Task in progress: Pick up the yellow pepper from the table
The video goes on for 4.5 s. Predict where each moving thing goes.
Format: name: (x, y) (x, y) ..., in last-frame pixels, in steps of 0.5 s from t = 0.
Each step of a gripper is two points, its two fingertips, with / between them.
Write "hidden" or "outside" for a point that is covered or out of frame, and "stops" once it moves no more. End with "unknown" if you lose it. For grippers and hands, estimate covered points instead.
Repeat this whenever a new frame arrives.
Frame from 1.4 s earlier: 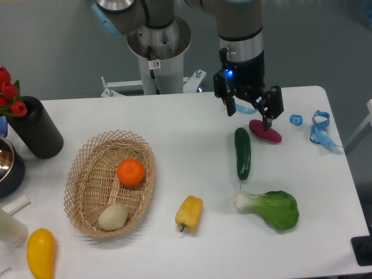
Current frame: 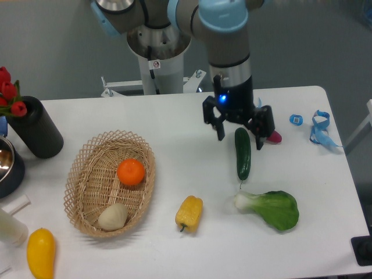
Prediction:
yellow bell pepper: (189, 213) (189, 213) (189, 213) (189, 213) (189, 213) (189, 213) (189, 213) (188, 216) (190, 228) (182, 244)
black two-finger gripper: (221, 139)/(259, 149) (193, 167)/(231, 175) (183, 181)/(218, 190) (174, 194)/(208, 203) (173, 201)/(206, 211) (173, 205)/(205, 215) (174, 208)/(203, 217) (179, 213)/(199, 219) (180, 222)/(202, 229) (169, 236)/(198, 243)

